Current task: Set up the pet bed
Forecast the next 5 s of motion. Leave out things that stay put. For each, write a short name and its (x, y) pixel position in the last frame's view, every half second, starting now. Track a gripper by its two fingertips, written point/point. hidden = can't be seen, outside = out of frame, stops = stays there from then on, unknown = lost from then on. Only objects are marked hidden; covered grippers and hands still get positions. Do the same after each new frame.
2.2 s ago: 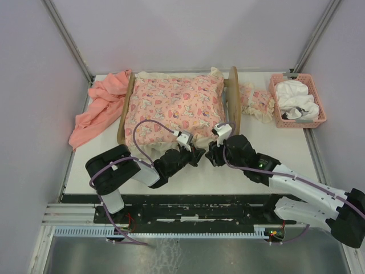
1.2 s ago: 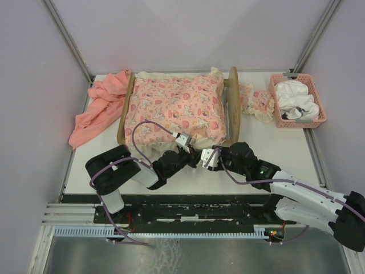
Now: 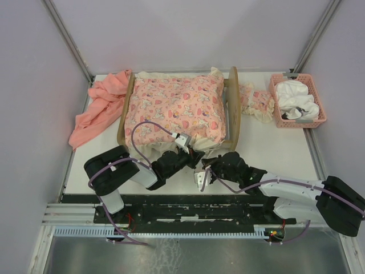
robot's left gripper: (204, 152)/(204, 152) (205, 153)/(205, 153) (206, 160)/(206, 160) (201, 162)/(204, 164) (212, 158)/(213, 158) (205, 157)/(205, 157) (221, 162)/(222, 163) (220, 157)/(221, 157) (218, 152)/(219, 152) stops
robot's right gripper: (201, 161)/(201, 161) (220, 151)/(220, 151) (228, 156)/(228, 156) (228, 154)/(228, 154) (229, 156)/(229, 156) stops

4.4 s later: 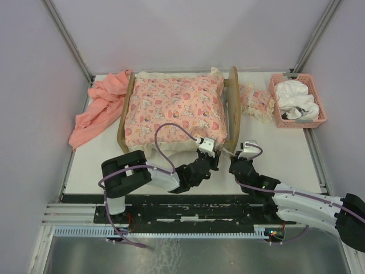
robot's left gripper: (220, 151)/(220, 151) (219, 150)/(221, 151) (223, 150)/(223, 150) (222, 151)/(222, 151) (221, 151)/(223, 152) (222, 150)/(223, 150) (223, 152)/(223, 152) (224, 152)/(224, 152) (221, 153)/(222, 153) (208, 152)/(211, 153) (201, 156)/(207, 161)
robot's right gripper: (232, 157)/(232, 157) (232, 157)/(232, 157) (231, 156)/(231, 156) (231, 156)/(231, 156) (232, 156)/(232, 156) (232, 156)/(232, 156) (231, 153)/(231, 153) (231, 151)/(231, 151) (225, 150)/(225, 150) (221, 149)/(221, 149) (218, 149)/(218, 149)

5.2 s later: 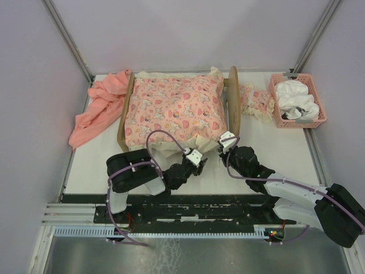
robot's left gripper: (200, 152)/(208, 158) (202, 147)/(210, 153) (205, 138)/(213, 143) (205, 133)/(209, 135) (203, 132)/(209, 134) (190, 149)/(197, 153) (199, 154)/(203, 162) (203, 146)/(208, 155) (209, 145)/(213, 154) stops

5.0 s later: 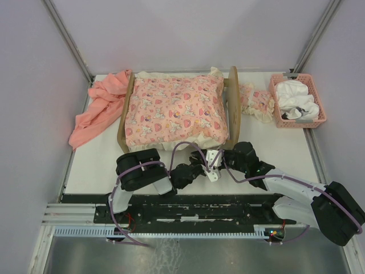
robot's left gripper: (208, 148)/(211, 154) (210, 150)/(210, 150) (209, 150)/(209, 150) (212, 149)/(212, 149) (213, 148)/(213, 148) (214, 147)/(214, 147) (214, 145)/(214, 145) (198, 154)/(198, 154) (190, 153)/(190, 153) (188, 153)/(188, 153) (184, 155)/(192, 158)
robot's right gripper: (213, 154)/(213, 154) (213, 153)/(213, 153) (213, 158)/(219, 153) (221, 160)/(227, 160) (213, 158)/(220, 158) (210, 156)/(217, 157) (212, 156)/(212, 156) (237, 152)/(237, 152) (240, 148)/(240, 148) (238, 149)/(238, 149) (235, 154)/(245, 156)

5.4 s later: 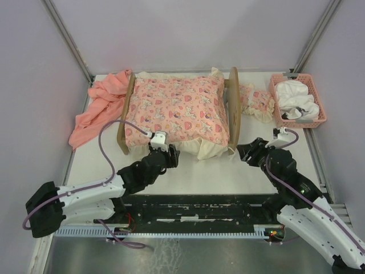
robot's left gripper: (167, 148)/(179, 150) (140, 144)/(152, 143) (133, 150)/(144, 148) (132, 148)/(132, 148) (126, 149)/(133, 146) (121, 124)/(133, 119) (131, 111)/(142, 106) (133, 112)/(149, 108) (144, 124)/(161, 126) (140, 123)/(158, 126) (138, 124)/(154, 127)
robot's right gripper: (237, 146)/(245, 147) (207, 152)/(217, 152) (201, 154)/(210, 153) (218, 151)/(218, 151) (220, 151)/(224, 150) (205, 117)/(219, 114) (214, 119)/(223, 117) (209, 100)/(226, 95) (247, 82)/(266, 78) (251, 101)/(264, 94) (253, 104)/(261, 100)

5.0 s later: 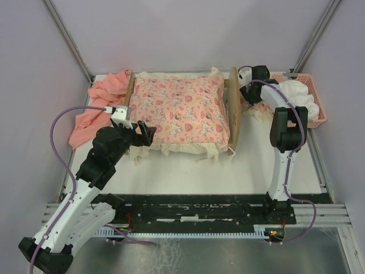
small pink ruffled pillow: (257, 103) (262, 86) (255, 76) (226, 75) (194, 88) (182, 94) (178, 110) (166, 156) (155, 197) (154, 197) (152, 196)
robot's left gripper: (138, 124)/(155, 127) (139, 124)/(151, 126) (145, 122)/(153, 123) (162, 115)/(166, 116) (175, 109)/(177, 114) (177, 108)/(178, 111) (177, 107)/(177, 107) (171, 109)/(175, 110) (138, 126)/(149, 124) (110, 116)/(122, 113) (92, 121)/(104, 118)
robot's right gripper: (252, 104)/(262, 99) (267, 90)/(267, 90) (271, 85)/(271, 85) (233, 88)/(233, 88) (197, 101)/(197, 101) (191, 103)/(191, 103) (191, 111)/(192, 111) (206, 123)/(212, 120) (199, 147)/(206, 141) (160, 193)/(170, 180) (155, 198)/(158, 190)

